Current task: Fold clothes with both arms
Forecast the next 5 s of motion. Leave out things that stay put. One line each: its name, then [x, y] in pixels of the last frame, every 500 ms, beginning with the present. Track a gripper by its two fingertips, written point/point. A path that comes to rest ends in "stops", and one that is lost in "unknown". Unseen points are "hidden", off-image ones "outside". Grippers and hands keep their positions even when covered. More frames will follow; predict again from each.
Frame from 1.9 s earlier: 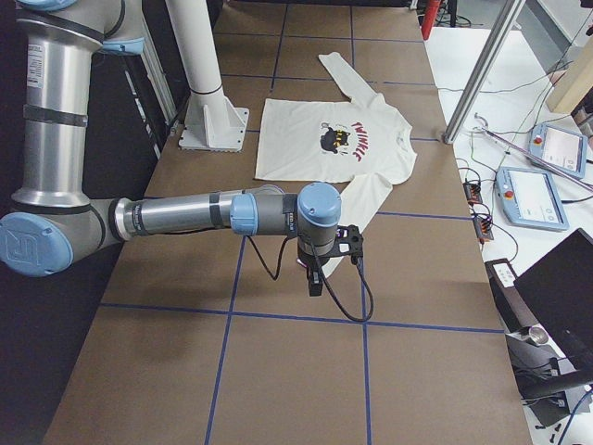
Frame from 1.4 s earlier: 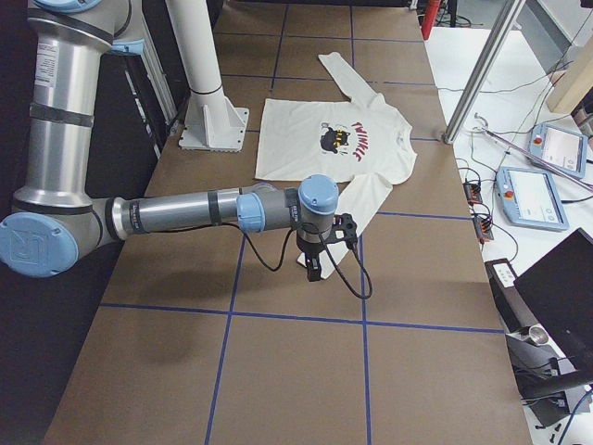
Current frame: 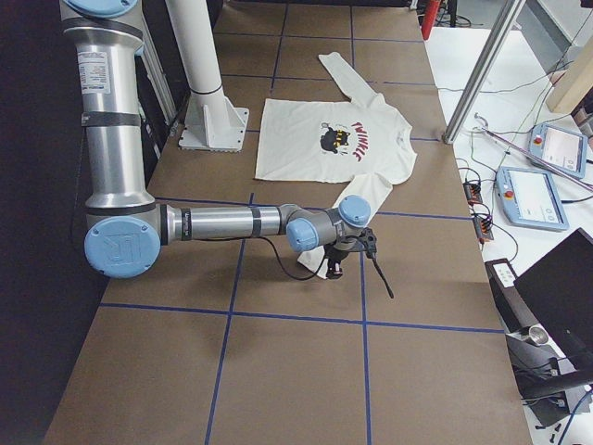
robot's left gripper: outside outside outside outside outside outside outside outside outside outside/[329, 1] [332, 31]/[331, 37]
robot's right gripper: [326, 258]/[328, 275] [324, 265]/[326, 282] [322, 266]/[324, 282] [321, 276]/[321, 278] [329, 249]/[329, 249] [333, 175]/[333, 175] [338, 107]/[338, 107] [330, 88]/[330, 88] [336, 87]/[336, 87] [341, 75]/[338, 85] [340, 94]/[334, 112]

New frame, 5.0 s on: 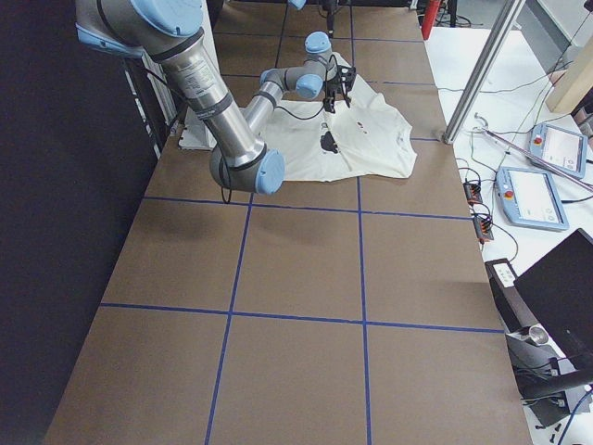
robot's left gripper: [332, 31]/[331, 37] [337, 45]/[338, 52] [338, 49]/[338, 55] [337, 50]/[337, 55] [337, 53]/[337, 54] [339, 52]/[339, 52] [347, 52]/[347, 52] [352, 89]/[352, 89] [340, 147]/[341, 147] [333, 159]/[334, 160] [337, 111]/[343, 111]
robot's right gripper: [340, 94]/[334, 112] [346, 128]/[342, 148] [345, 136]/[342, 157] [345, 136]/[342, 157] [346, 137]/[342, 158] [345, 138]/[342, 159] [340, 150]/[338, 171] [336, 180]/[337, 202] [327, 203]/[330, 228] [324, 206]/[327, 231] [324, 185]/[322, 208]

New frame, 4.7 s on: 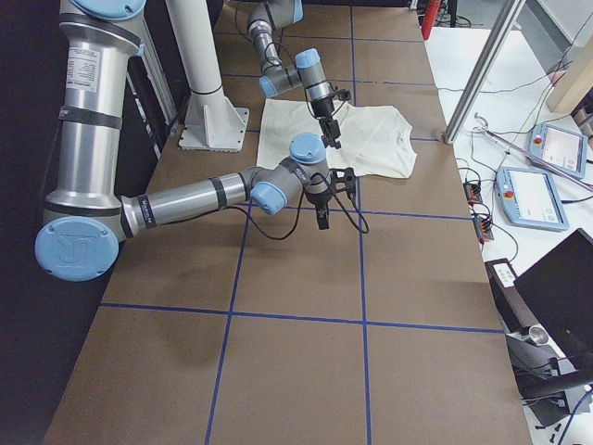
robot's left gripper: [335, 145]/[339, 147] [333, 85]/[336, 85] [334, 63]/[334, 65] [334, 63]/[334, 65] [334, 64]/[334, 66] [334, 64]/[335, 66] [333, 64]/[335, 66] [324, 74]/[328, 77] [300, 88]/[304, 95] [281, 92]/[285, 100] [273, 93]/[277, 100]
robot's right gripper: [325, 200]/[326, 225] [316, 166]/[311, 187] [284, 148]/[276, 167] [276, 156]/[268, 172] [269, 165]/[260, 179] [263, 173]/[258, 180] [258, 178]/[258, 178] [260, 170]/[260, 170] [262, 166]/[261, 167] stops

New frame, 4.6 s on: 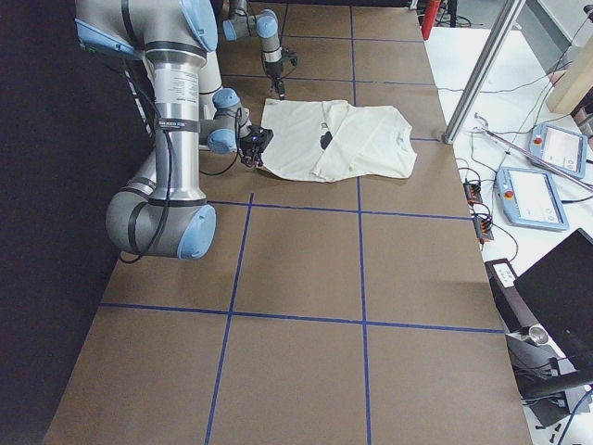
cream long-sleeved shirt: [335, 141] [335, 141] [335, 141] [334, 140] [330, 137] [327, 134] [332, 134] [340, 135] [348, 134] [354, 134] [355, 134]
robot's left gripper: [279, 92]/[283, 100] [272, 93]/[275, 100] [268, 96]/[271, 102] [268, 97]/[270, 102] [268, 99]/[269, 100] [263, 88]/[263, 88] [260, 78]/[260, 78] [309, 76]/[309, 76] [343, 79]/[343, 79] [358, 89]/[358, 89] [364, 87]/[364, 87]
robot's right gripper: [262, 165]/[261, 165] [262, 165]/[262, 165] [262, 165]/[262, 166] [262, 165]/[262, 165] [262, 166]/[262, 166] [260, 159]/[259, 159] [255, 145]/[255, 145] [304, 151]/[303, 151] [357, 157]/[356, 158] [379, 163]/[379, 163] [384, 165]/[384, 165]

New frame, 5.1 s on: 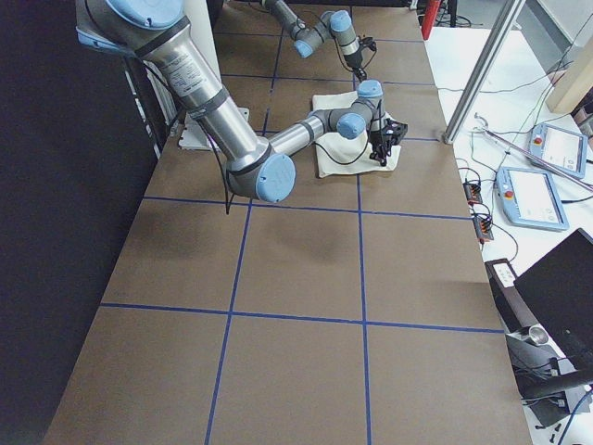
cream long-sleeved shirt: [355, 134] [355, 135] [355, 135] [355, 135] [355, 135] [355, 135] [355, 135] [344, 141] [332, 147] [316, 154] [293, 160]
robot's left gripper: [365, 86]/[365, 86] [365, 85]/[366, 85] [363, 83]/[367, 87] [362, 84]/[365, 88] [362, 82]/[366, 86] [364, 78]/[369, 81] [364, 77]/[369, 80] [364, 77]/[368, 80] [363, 77]/[368, 81] [362, 77]/[366, 79] [347, 82]/[352, 83]
robot's right gripper: [384, 165]/[384, 165] [385, 165]/[384, 165] [385, 147]/[378, 157] [351, 145]/[342, 159] [336, 152]/[324, 165] [332, 166]/[320, 177] [327, 168]/[316, 178] [321, 174]/[320, 175] [307, 167]/[306, 168] [236, 153]/[236, 154] [240, 140]/[229, 149]

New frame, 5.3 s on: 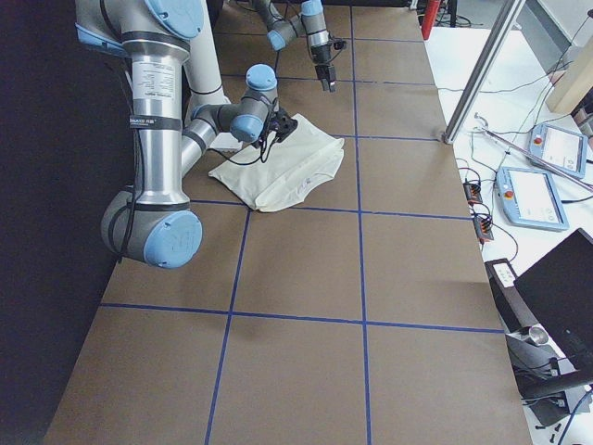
cream long-sleeved shirt: [281, 164] [281, 164] [281, 164] [281, 164] [282, 163] [292, 156] [314, 149] [337, 143] [342, 142] stops
robot's left gripper: [330, 89]/[335, 91] [297, 103]/[303, 108] [290, 111]/[295, 115] [292, 113]/[297, 117] [294, 116]/[297, 118] [316, 107]/[316, 107] [359, 101]/[359, 101] [391, 109]/[391, 110] [370, 90]/[375, 92] [362, 82]/[367, 83] [362, 82]/[367, 83]
robot's right gripper: [276, 133]/[259, 148] [309, 139]/[291, 156] [311, 140]/[293, 157] [311, 142]/[293, 159] [311, 143]/[294, 159] [312, 141]/[294, 158] [316, 131]/[299, 148] [317, 121]/[300, 138] [312, 121]/[299, 137] [297, 132]/[291, 148] [294, 144]/[291, 158]

